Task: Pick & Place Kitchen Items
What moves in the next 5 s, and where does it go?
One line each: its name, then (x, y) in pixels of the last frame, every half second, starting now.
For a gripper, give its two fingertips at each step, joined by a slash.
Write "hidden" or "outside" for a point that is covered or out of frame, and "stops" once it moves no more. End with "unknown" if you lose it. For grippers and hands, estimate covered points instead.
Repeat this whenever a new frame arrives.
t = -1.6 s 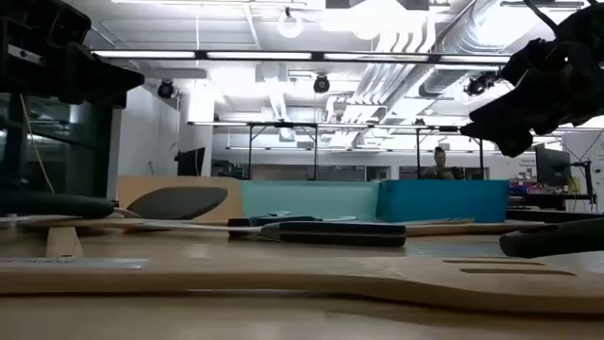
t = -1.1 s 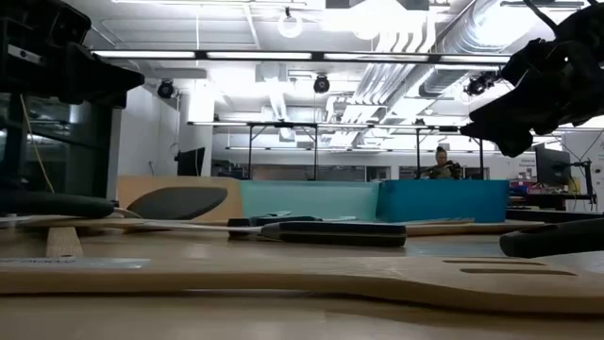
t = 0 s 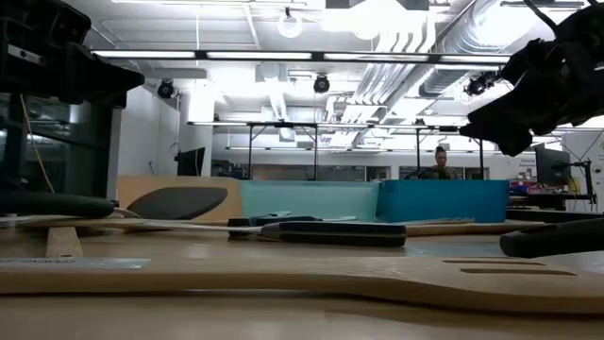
robot's right gripper: (468, 123)/(460, 135) (456, 118)/(455, 133) (454, 94)/(452, 115) (453, 56)/(450, 80) (489, 36)/(487, 70) outside outside outside outside outside outside

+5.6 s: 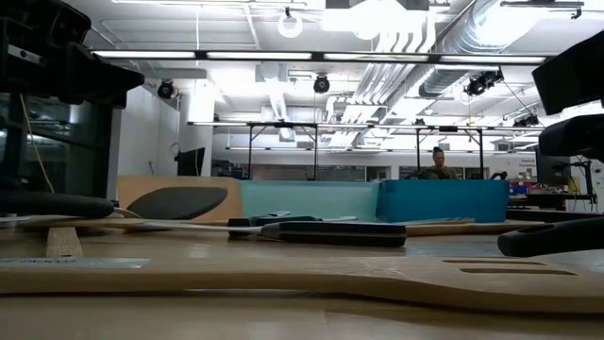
black spatula with metal neck: (575, 236) (571, 222) (547, 157) (478, 147) (403, 136) (335, 126) (330, 123) (313, 142) (309, 157) (309, 167) (309, 170)
robot's right gripper: outside outside (593, 177)/(573, 182) (441, 153)/(437, 155) (354, 142)/(355, 140) (305, 117)/(308, 114) (312, 121)/(311, 116) (302, 141)/(299, 135) (295, 160)/(292, 153) (297, 172)/(294, 165) (297, 175)/(294, 166)

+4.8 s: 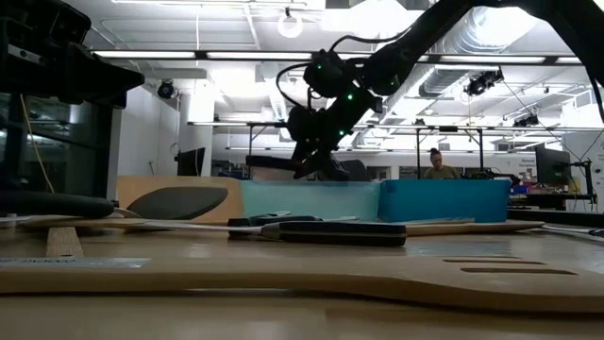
black spatula with metal neck: (309, 170) (309, 171) (293, 180) (293, 180) (293, 180) (293, 180) (293, 180) (299, 180) (310, 180) (303, 174) (304, 175)
robot's right gripper: (297, 174)/(293, 166) (297, 175)/(293, 166) (299, 177)/(294, 166) (299, 177)/(294, 165) (304, 181)/(299, 170) (309, 185)/(304, 175) (305, 186)/(303, 179) (307, 177)/(307, 176) (316, 178)/(316, 178) stops

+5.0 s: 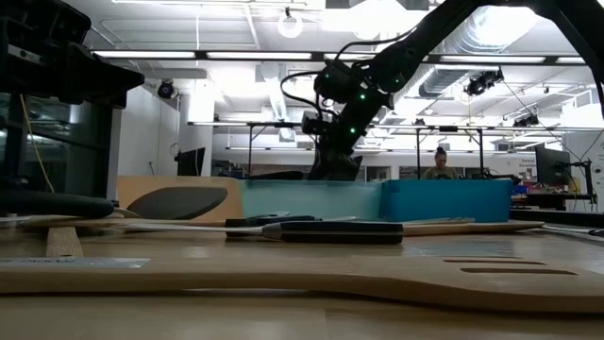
black spatula with metal neck: (304, 175) (304, 200) stops
robot's right gripper: (313, 179)/(312, 179) (315, 181)/(315, 177) (319, 146)/(324, 144) (363, 139)/(364, 142) (417, 142)/(412, 146) (451, 149)/(433, 152) (476, 193)/(449, 191) (463, 219)/(437, 213) (473, 232)/(447, 224) (476, 248)/(453, 242) (471, 247)/(462, 245)

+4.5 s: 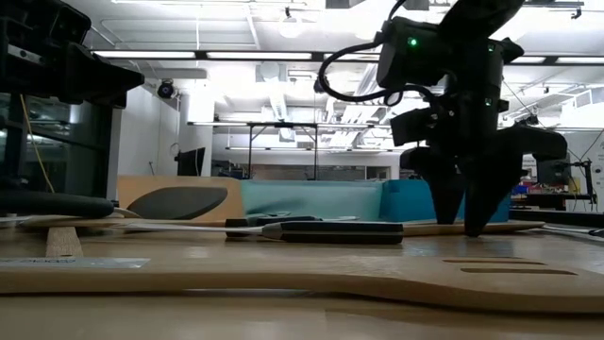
wooden spoon: (436, 229) (444, 226) (451, 224) (457, 182) (440, 129) (444, 141) (471, 153) (462, 143) (468, 152) (459, 164) (453, 171)
robot's right gripper: (476, 248)/(453, 242) (471, 247)/(462, 245) (470, 225)/(462, 223) (463, 186)/(459, 187) (426, 128)/(427, 130) (432, 141)/(436, 142) (455, 153)/(461, 155) (447, 145)/(453, 147) (459, 167)/(464, 167) (444, 176)/(450, 176) (443, 176)/(448, 176)

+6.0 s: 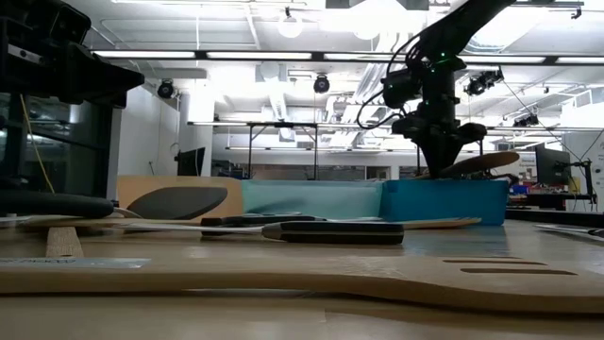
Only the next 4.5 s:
wooden spoon: (454, 170) (454, 170) (459, 182) (456, 190) stops
robot's right gripper: (440, 176)/(447, 176) (439, 176)/(447, 176) (446, 176)/(455, 176) (454, 168)/(466, 169) (497, 120)/(509, 121) (583, 117)/(602, 116) outside outside outside outside

